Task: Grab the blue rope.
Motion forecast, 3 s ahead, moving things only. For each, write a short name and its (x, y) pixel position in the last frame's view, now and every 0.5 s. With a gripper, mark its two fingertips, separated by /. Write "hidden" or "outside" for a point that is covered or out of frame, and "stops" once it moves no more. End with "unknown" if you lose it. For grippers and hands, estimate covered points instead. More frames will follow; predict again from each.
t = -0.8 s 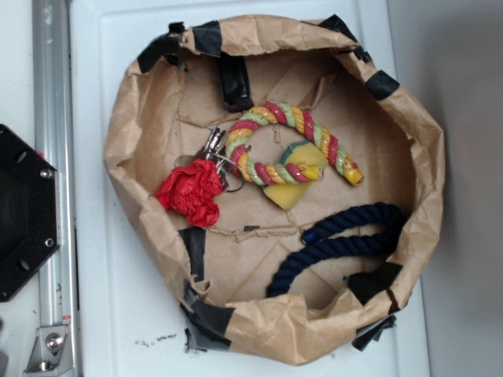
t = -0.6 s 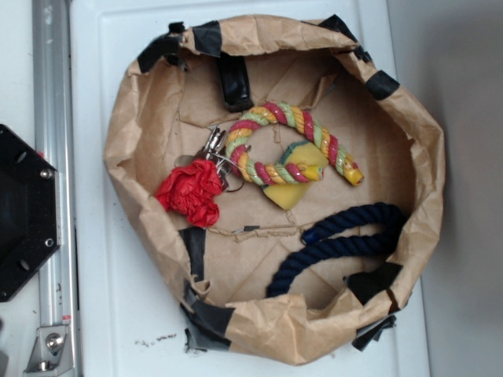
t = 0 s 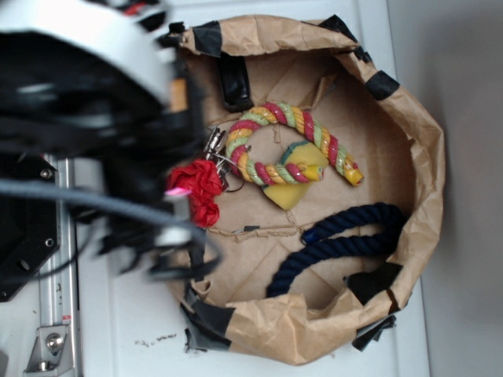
dark blue rope: (343, 242) (343, 242) (343, 242) (343, 242) hidden hidden (287, 232)
black robot gripper: (179, 126)/(167, 192) (274, 148)/(265, 211) (347, 174)/(341, 234) (360, 204)/(356, 252) (351, 218)/(347, 247) (325, 205)/(322, 235) (310, 196)/(307, 228)

